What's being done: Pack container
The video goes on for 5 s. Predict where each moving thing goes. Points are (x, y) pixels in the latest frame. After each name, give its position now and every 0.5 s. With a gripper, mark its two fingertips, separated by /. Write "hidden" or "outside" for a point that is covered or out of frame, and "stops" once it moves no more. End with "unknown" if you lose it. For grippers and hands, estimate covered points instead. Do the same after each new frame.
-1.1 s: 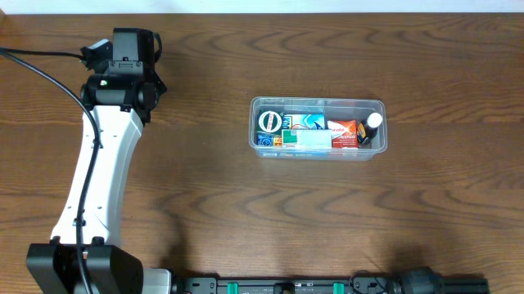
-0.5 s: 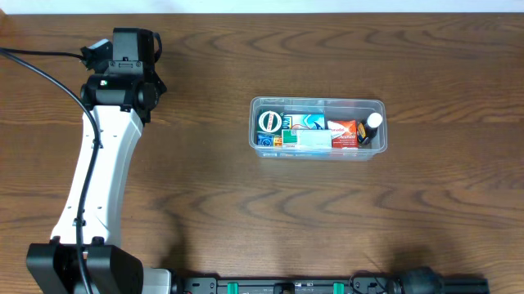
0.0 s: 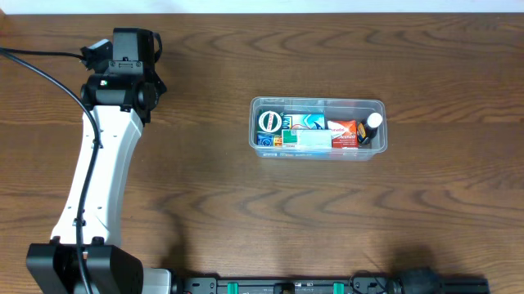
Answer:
robot's right gripper: outside outside outside (391, 198)/(439, 182) (367, 176)/(407, 159) (355, 175)/(392, 159) (357, 175)/(397, 163) (363, 172)/(405, 162) stops

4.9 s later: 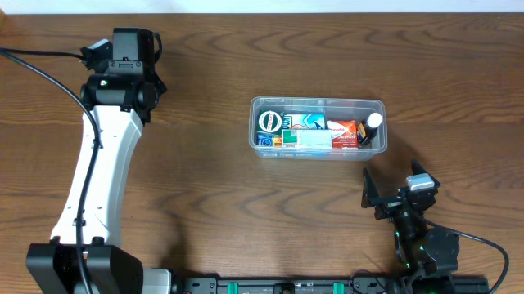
robot's left gripper: (100, 106)/(139, 83) (100, 108)/(139, 86) (102, 194)/(141, 170) (108, 219)/(143, 192) (126, 180)/(161, 161) (122, 179)/(161, 164) (135, 169)/(177, 164) (144, 167)/(186, 165) (138, 167)/(180, 164) stops

